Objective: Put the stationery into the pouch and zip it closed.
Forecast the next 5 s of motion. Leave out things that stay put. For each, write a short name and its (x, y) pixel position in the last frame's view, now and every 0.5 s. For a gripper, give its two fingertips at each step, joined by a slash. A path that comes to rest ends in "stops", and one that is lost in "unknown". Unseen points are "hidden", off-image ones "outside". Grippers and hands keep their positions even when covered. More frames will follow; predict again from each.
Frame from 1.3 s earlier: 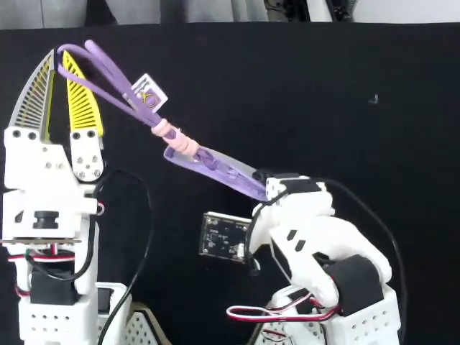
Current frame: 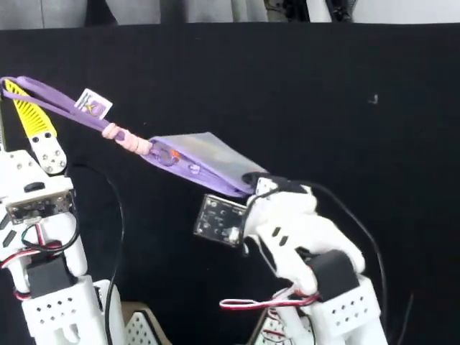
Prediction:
translucent purple zipper pouch: (207, 163) (208, 167) (170, 176) (154, 179) (170, 178) (183, 178) (190, 176) (196, 168) (199, 156) (198, 154) (185, 154)
left gripper: (0, 82)/(6, 80) (0, 96)/(2, 90) (0, 108)/(0, 101) (33, 85)/(36, 81) (88, 40)/(96, 40) (137, 17)/(147, 21) (149, 25)/(159, 29) (114, 36)/(123, 39) (35, 54)/(44, 54) (1, 61)/(5, 56) outside
right gripper: (241, 184)/(243, 176) (249, 188)/(251, 182) (256, 197)/(260, 191) (244, 206)/(253, 191) (219, 215)/(236, 183) (197, 219)/(217, 175) (193, 200)/(207, 170) (200, 179)/(211, 167) (211, 169)/(224, 159) (213, 165)/(226, 157) (210, 167)/(222, 157)

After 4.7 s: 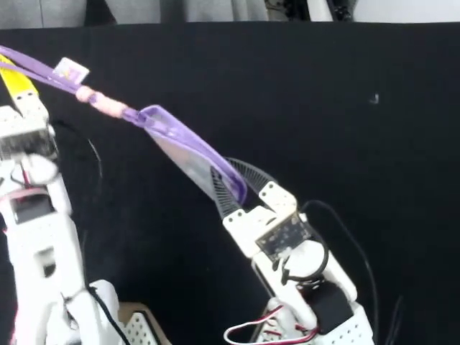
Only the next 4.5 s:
translucent purple zipper pouch: (195, 155) (178, 153) (96, 188) stops
left gripper: (0, 60)/(0, 53) outside outside (22, 59)/(42, 49) (39, 113)/(51, 110) (44, 174)/(50, 173) (59, 192)/(65, 190) (63, 197)/(69, 195) (67, 202)/(73, 201) (70, 206)/(75, 205)
right gripper: (211, 166)/(224, 157) (208, 168)/(221, 157) (216, 160)/(221, 155) (214, 157)/(220, 153) (222, 152)/(228, 148) (258, 137)/(265, 135) (264, 153)/(270, 152) (269, 168)/(275, 167) (274, 183)/(279, 182) (277, 196)/(283, 194)

